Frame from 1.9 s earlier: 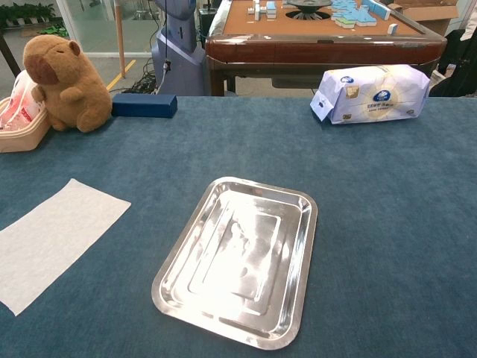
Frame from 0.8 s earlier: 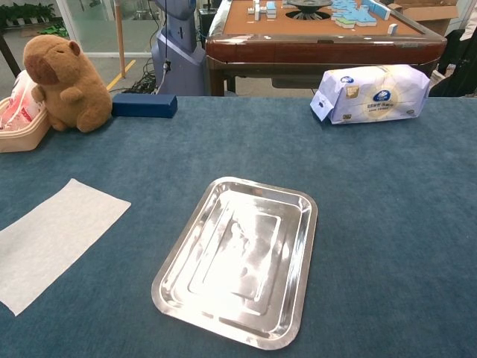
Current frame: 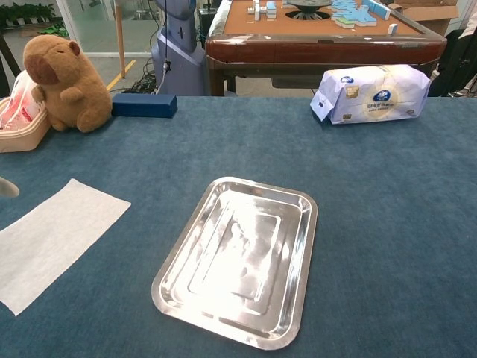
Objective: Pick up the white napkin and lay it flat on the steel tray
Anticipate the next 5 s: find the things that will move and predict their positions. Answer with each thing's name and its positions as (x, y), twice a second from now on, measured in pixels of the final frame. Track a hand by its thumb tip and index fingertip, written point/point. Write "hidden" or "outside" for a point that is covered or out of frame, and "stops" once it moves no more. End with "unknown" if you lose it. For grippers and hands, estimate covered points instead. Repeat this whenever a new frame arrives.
robot hand: (0, 227)/(16, 192) (0, 243)/(7, 212) outside outside outside outside outside outside outside outside outside

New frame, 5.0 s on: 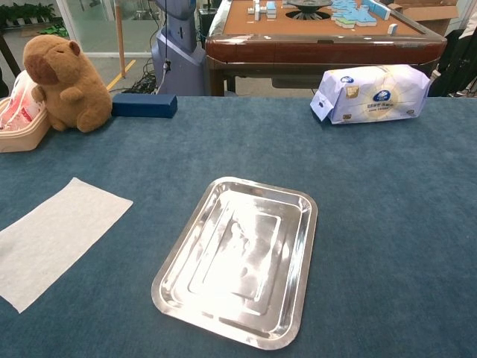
white napkin: (48, 237) (50, 236) (52, 236) (55, 234) (55, 232) (59, 226) (72, 205) (73, 195) (84, 187) (113, 181) (145, 159)
robot hand: outside outside outside outside outside outside (0, 217)/(0, 213) (8, 191)/(11, 187) (31, 169)/(35, 164) (70, 154)/(75, 150) (89, 128)/(94, 123)

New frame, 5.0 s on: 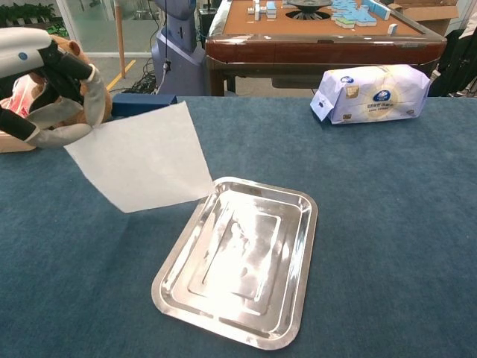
white napkin: (145, 159) (158, 168) (171, 194) (185, 201) (196, 216) (201, 235) (206, 248) (205, 251) (204, 251) (203, 252) (211, 246)
robot hand: (89, 128)/(94, 123) (118, 110)/(123, 104) (155, 111)/(160, 107) (142, 128)/(147, 124) (132, 153)/(137, 149) (128, 188)/(133, 183) (130, 217)/(135, 213) (129, 222)/(133, 218) (128, 224)/(133, 220) (129, 230)/(133, 225) (138, 234)/(142, 229)

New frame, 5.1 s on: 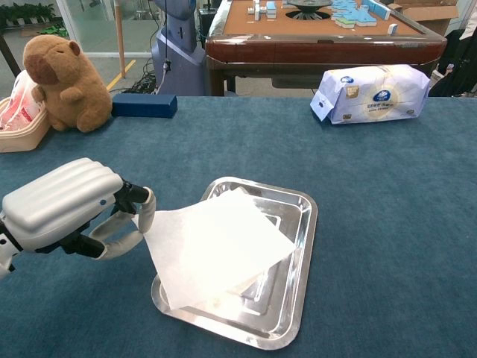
white napkin: (213, 245) (216, 245) (214, 252) (214, 252) (214, 252) (214, 252) (214, 252) (213, 253) (210, 255) stops
robot hand: (140, 235)/(144, 230) (142, 241)/(145, 236) (142, 239)/(164, 235) (139, 245)/(175, 219) (120, 247)/(177, 228) (108, 267)/(173, 246) (104, 280)/(164, 268) (107, 289)/(165, 279) (111, 299)/(167, 291) (120, 309)/(178, 298) (125, 314)/(193, 295)

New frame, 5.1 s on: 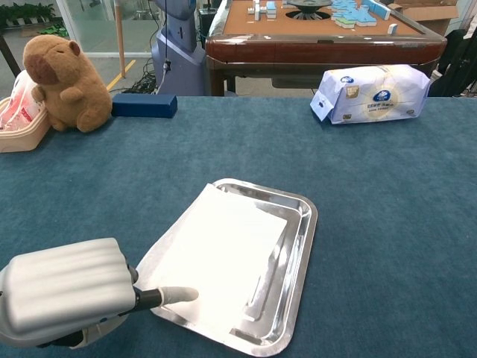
white napkin: (212, 257) (212, 257) (212, 257) (212, 257) (212, 257) (212, 257) (213, 257) (217, 259) (225, 258) (230, 258) (233, 258)
robot hand: (126, 315)/(195, 295) (125, 306)/(184, 294) (121, 263)/(175, 258) (128, 237)/(178, 234) (143, 234)/(190, 234) (150, 248)/(190, 250) (152, 263)/(186, 268) (156, 274)/(189, 277) (164, 277)/(198, 278) (168, 276)/(204, 276) (172, 275)/(208, 276)

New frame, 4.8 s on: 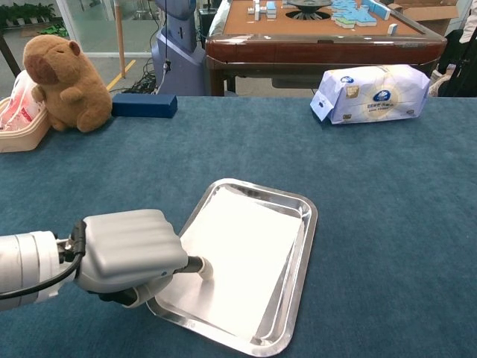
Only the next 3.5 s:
robot hand: (171, 276)/(206, 277) (175, 274)/(212, 274) (179, 274)/(216, 272) (183, 273)/(222, 269) (181, 268)/(224, 263) (167, 251)/(213, 244) (121, 204)/(176, 191) (45, 149)/(106, 123)

